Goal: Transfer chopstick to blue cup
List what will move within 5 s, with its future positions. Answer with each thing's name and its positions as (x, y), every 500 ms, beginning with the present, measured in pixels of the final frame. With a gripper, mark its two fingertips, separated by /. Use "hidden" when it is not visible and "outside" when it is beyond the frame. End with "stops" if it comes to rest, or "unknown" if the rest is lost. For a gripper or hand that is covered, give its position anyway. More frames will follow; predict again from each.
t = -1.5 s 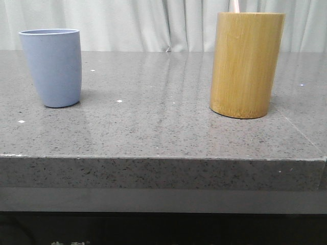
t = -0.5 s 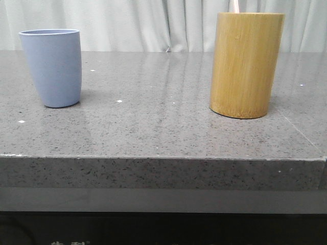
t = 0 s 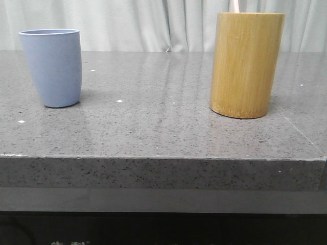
blue cup: (54, 67) (54, 67) (54, 67) (54, 67) (54, 67) (54, 67) (54, 67) (49, 65) (67, 49) (137, 44) (174, 62)
left gripper: outside outside outside outside outside outside (1, 20)/(55, 29) (7, 52)/(44, 49) (33, 40)/(53, 36) (107, 34)/(120, 31) (141, 41)/(160, 41)

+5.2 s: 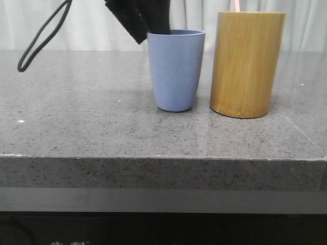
pink chopstick: (240, 36) (240, 36) (240, 36) (240, 36) (240, 36) (240, 36) (240, 36) (247, 21) hidden (179, 5) (173, 16)

